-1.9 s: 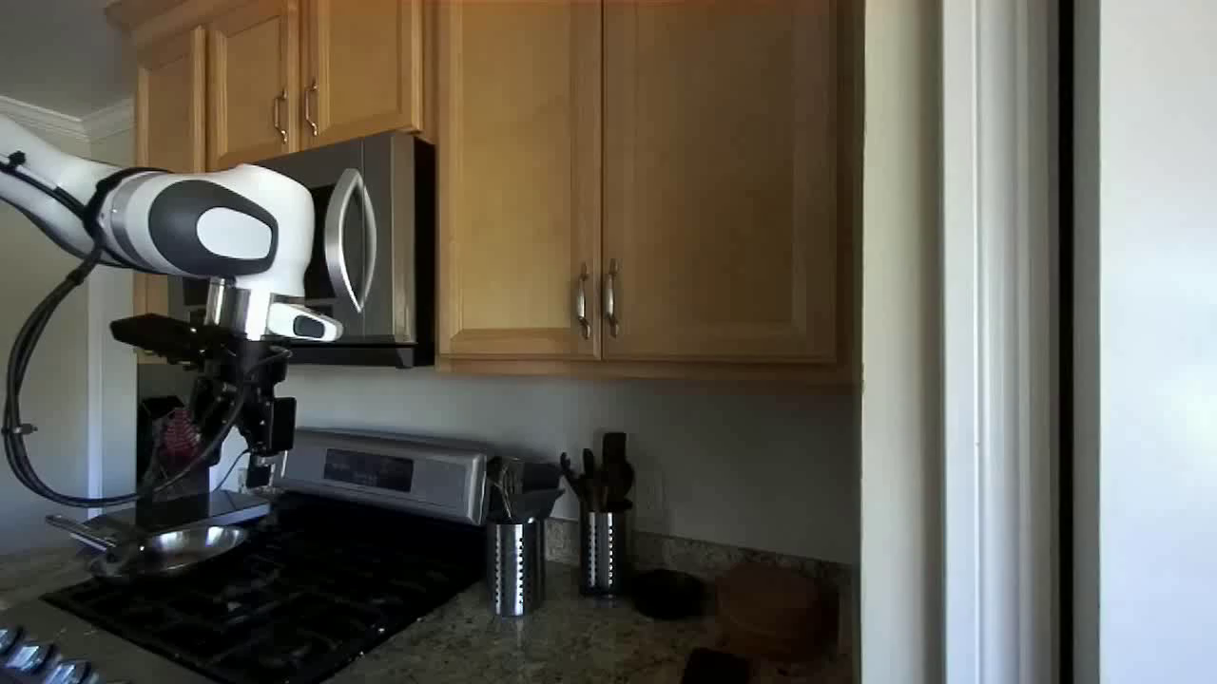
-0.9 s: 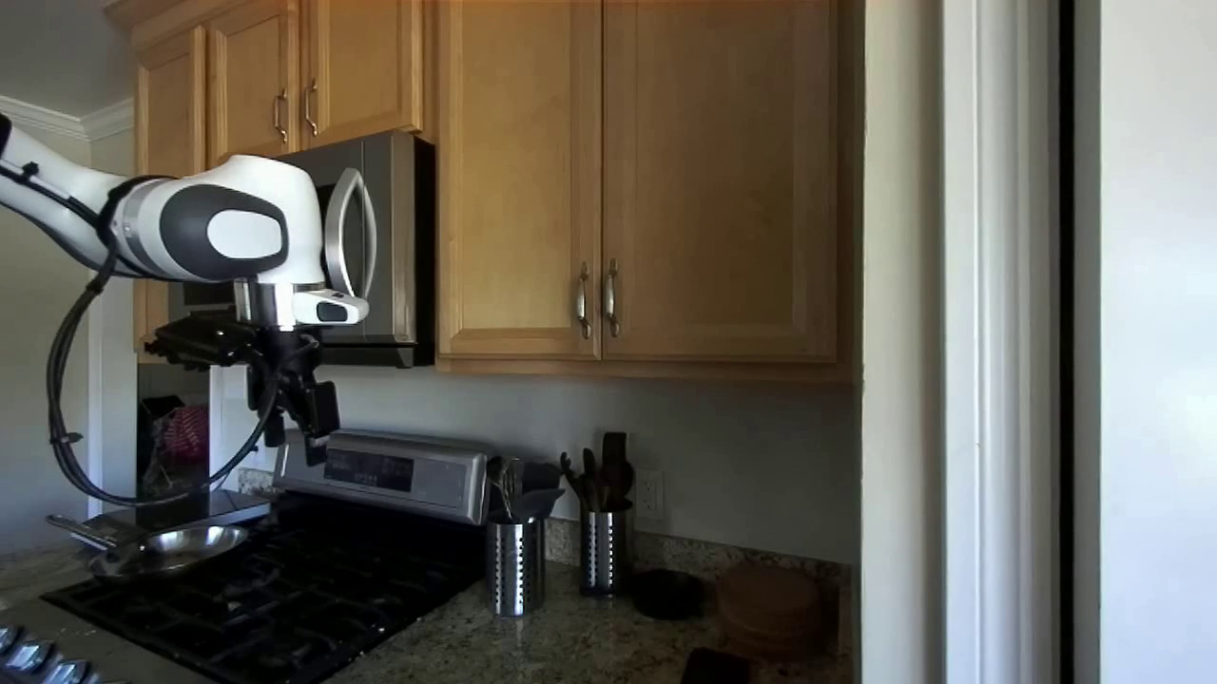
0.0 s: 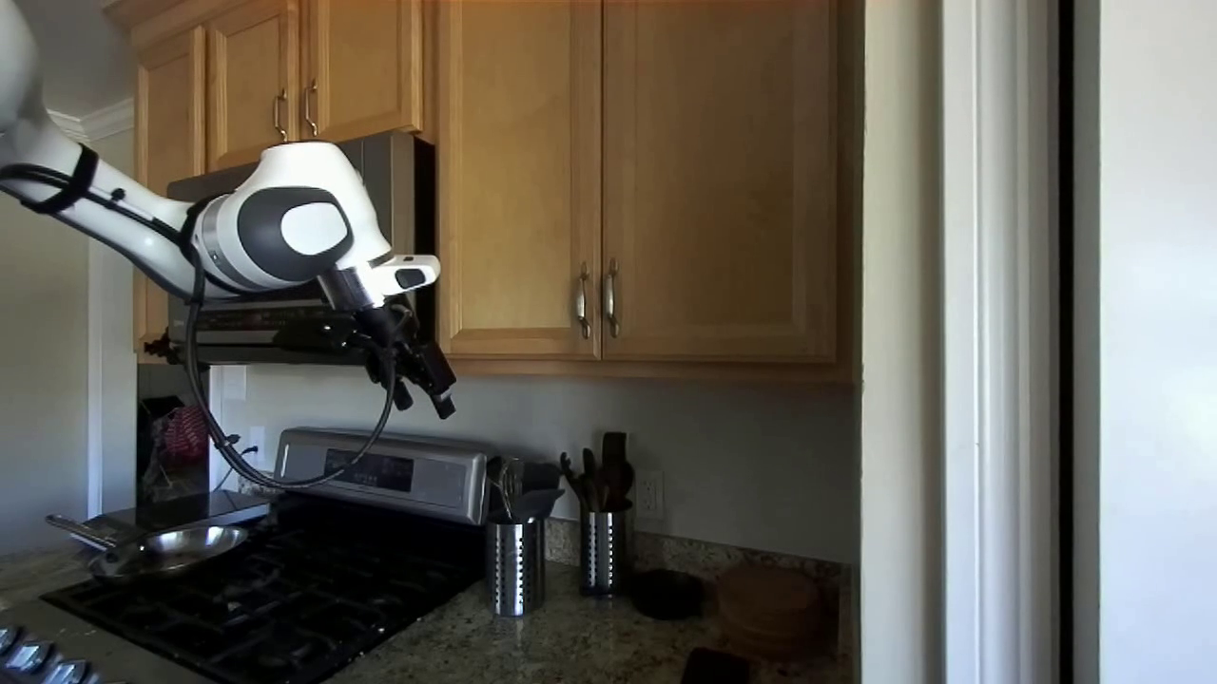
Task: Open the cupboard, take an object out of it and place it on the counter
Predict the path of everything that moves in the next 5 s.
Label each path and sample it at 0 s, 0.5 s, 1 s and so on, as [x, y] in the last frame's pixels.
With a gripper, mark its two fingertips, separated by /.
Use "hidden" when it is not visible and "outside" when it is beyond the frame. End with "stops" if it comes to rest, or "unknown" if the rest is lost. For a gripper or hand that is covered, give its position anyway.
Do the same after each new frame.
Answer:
wooden cupboard door: [519, 179] [519, 179] [519, 179] [519, 179] [519, 179] [519, 179] [519, 179] [518, 179] [510, 179] [485, 179] [433, 179]
gripper: [448, 414]/[410, 407] [449, 414]/[410, 408] [475, 384]/[435, 383] [531, 347]/[489, 349] [575, 320]/[533, 324] [596, 317]/[555, 317] [601, 321]/[574, 321] [588, 314]/[579, 314] [574, 313]/[566, 314] [521, 309]/[512, 311] [403, 306]/[392, 306]

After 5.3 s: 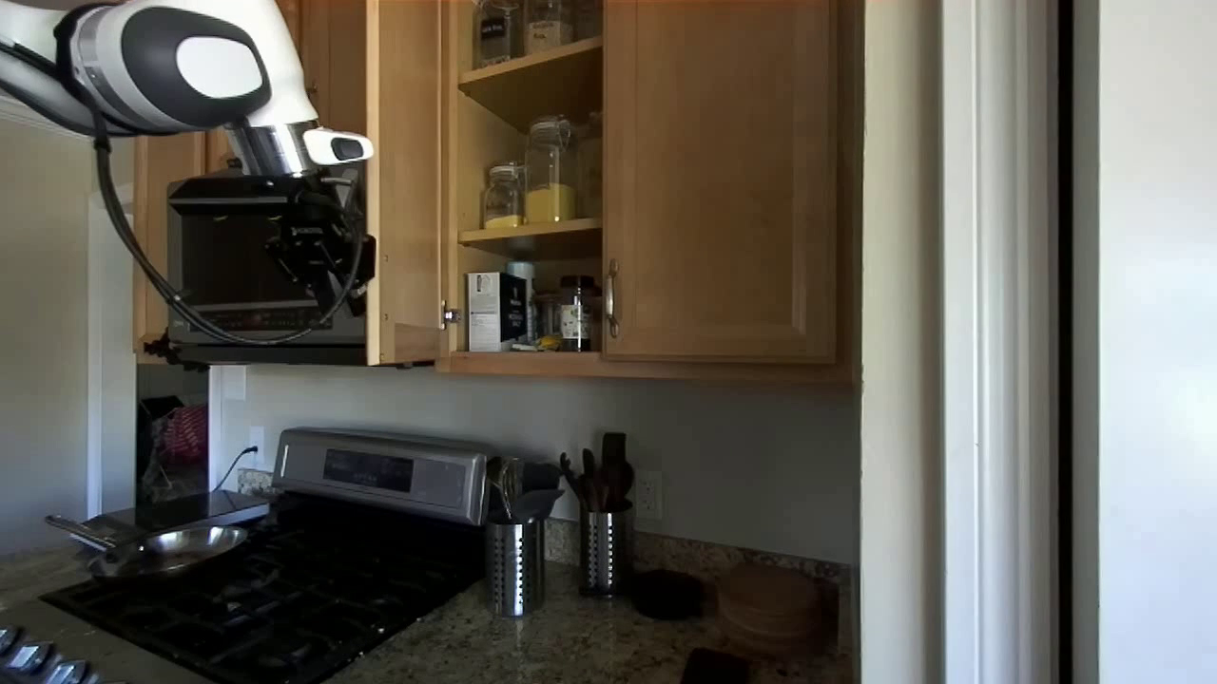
wooden cupboard door: [405, 179] [400, 179] [396, 179] [396, 179] [387, 179] [354, 179] [335, 179] stops
gripper: [362, 313]/[337, 312] [384, 351]/[337, 353] [426, 343]/[382, 352] [480, 349]/[451, 353] [454, 326]/[444, 327] [383, 301]/[378, 301] [428, 310]/[412, 310] [461, 328]/[426, 329] [462, 325]/[420, 327] [482, 313]/[440, 315] [508, 321]/[466, 322]

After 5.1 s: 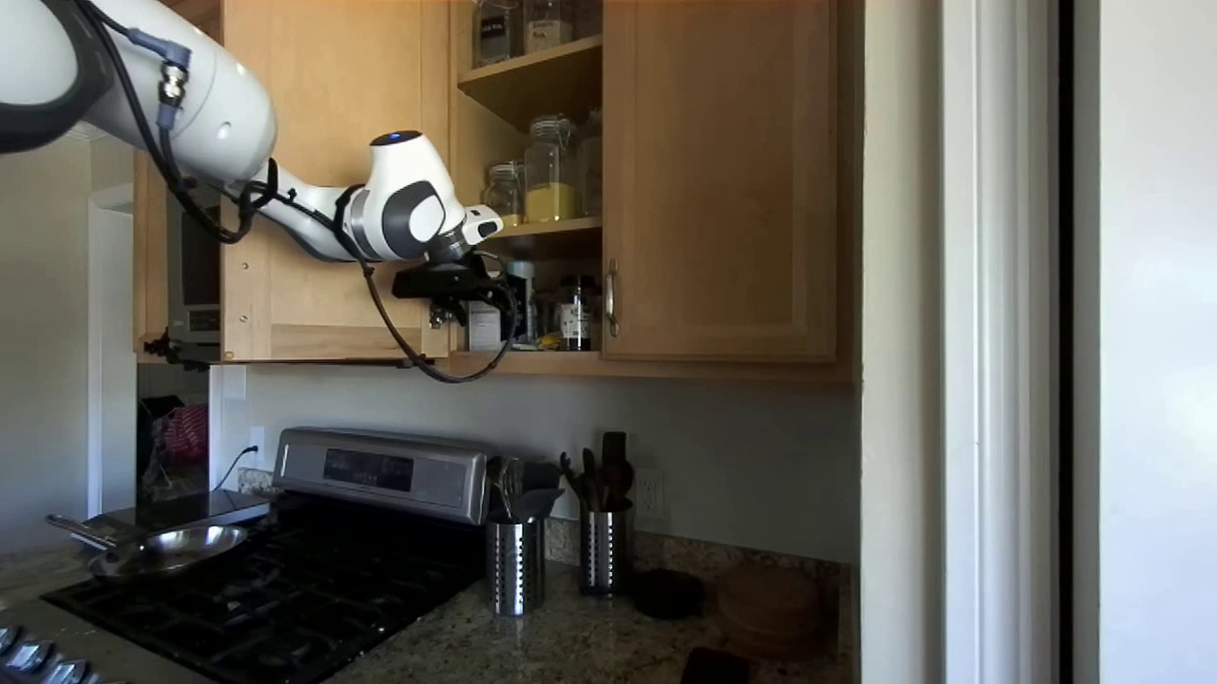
gripper: [511, 324]/[469, 324] [524, 330]/[482, 331] [530, 335]/[488, 335] [538, 336]/[497, 337] [546, 343]/[506, 345] [555, 348]/[515, 352] [555, 345]/[515, 351] [553, 345]/[514, 351] [543, 346]/[523, 349] [531, 340]/[529, 340] [547, 326]/[533, 329]

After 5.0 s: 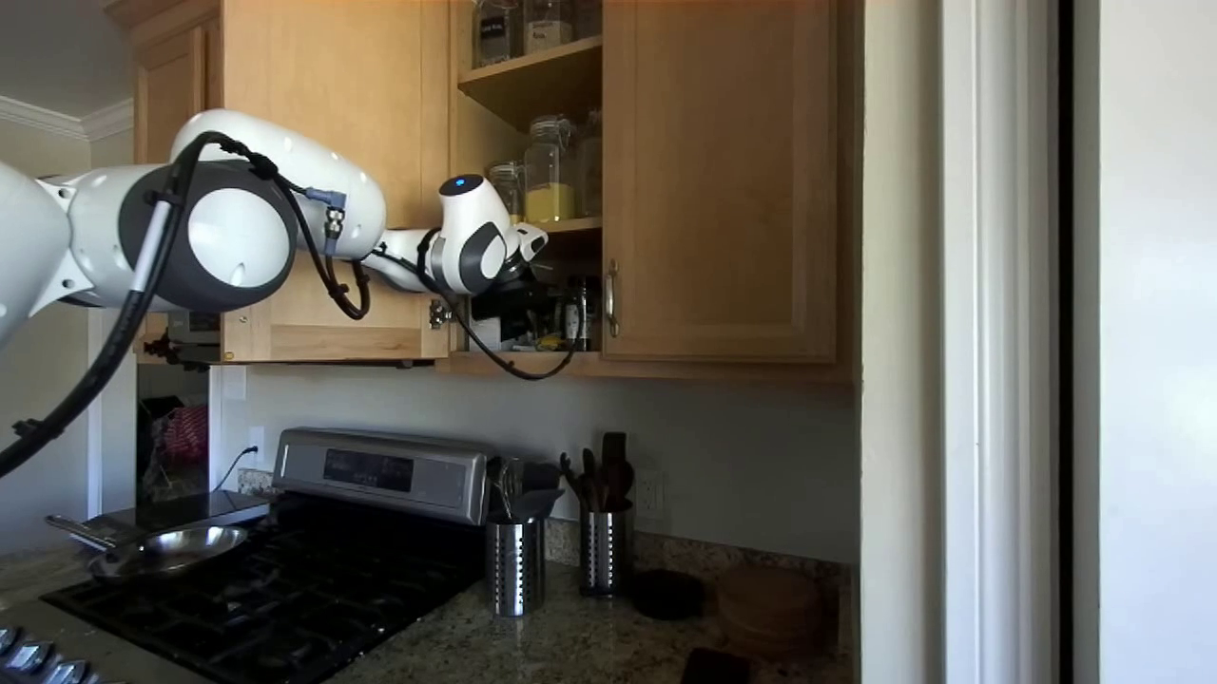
gripper: [547, 326]/[533, 329] [564, 327]/[531, 336] [561, 336]/[521, 345] [559, 345]/[519, 351] [554, 350]/[514, 352] [554, 351]/[514, 349] [555, 353]/[515, 352] [556, 353]/[515, 353] [550, 353]/[516, 354] [542, 354]/[528, 354] [528, 354]/[525, 354]

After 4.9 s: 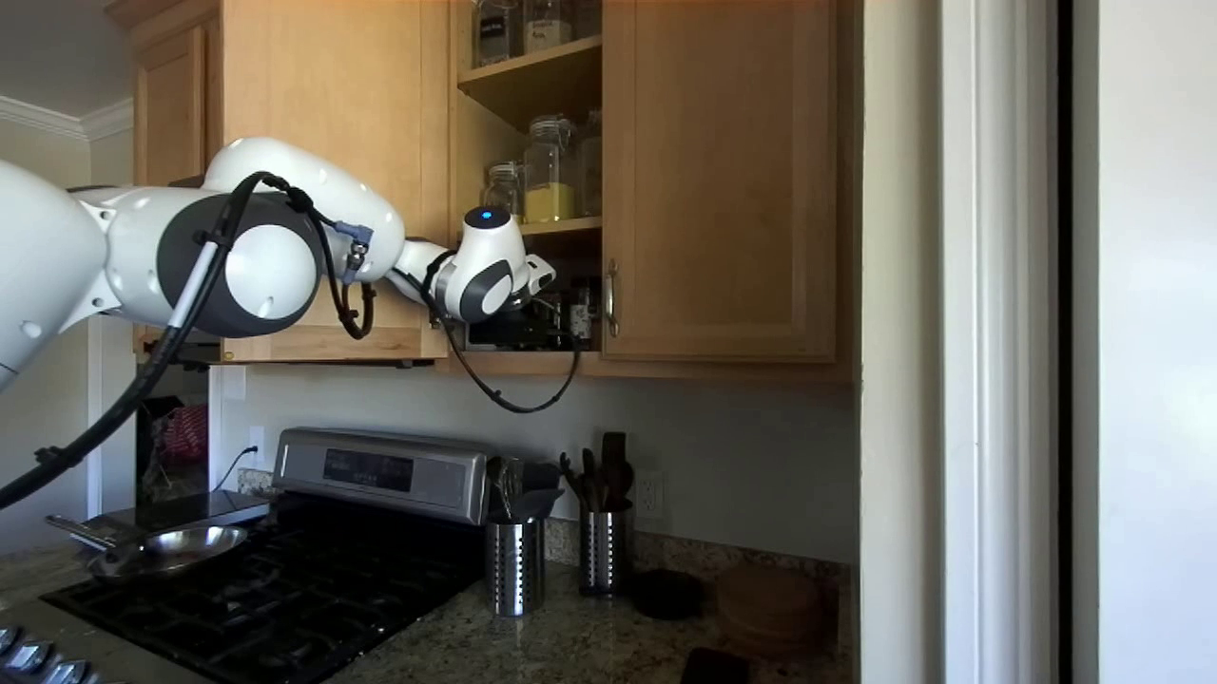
yellow and white packet: [534, 340] [527, 338] [513, 334] [499, 330] [483, 333] [465, 352] [456, 372] [443, 415] [436, 479] [441, 550] [447, 615]
gripper: [529, 354]/[527, 354] [520, 352]/[516, 352] [505, 348]/[501, 348] [488, 335]/[484, 335] [476, 331]/[472, 331] [463, 338]/[459, 338] [458, 348]/[453, 348] [445, 385]/[441, 385] [436, 452]/[431, 452] [441, 524]/[437, 524] [451, 586]/[447, 586]

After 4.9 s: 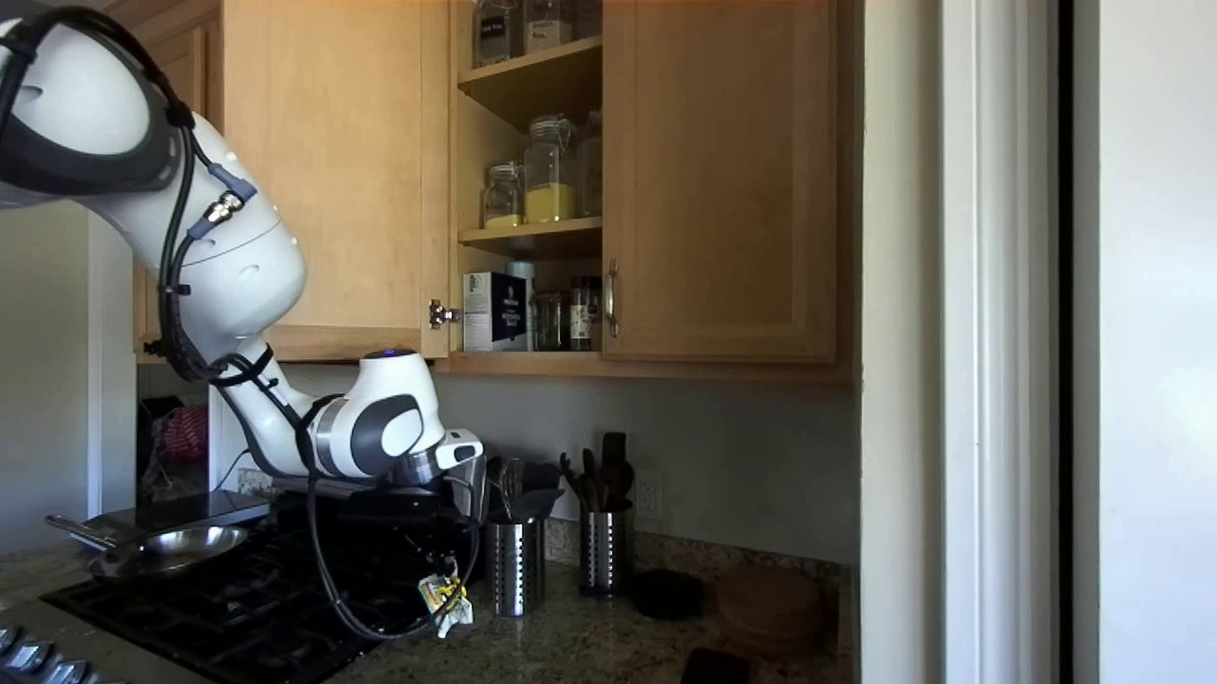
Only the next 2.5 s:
yellow and white packet: [447, 602] [447, 649] [448, 658] [457, 661] stops
gripper: [450, 571]/[445, 571] [450, 617]/[446, 617] [442, 639]/[432, 638] [474, 603]/[441, 599] [478, 514]/[433, 512] [458, 456]/[413, 455]

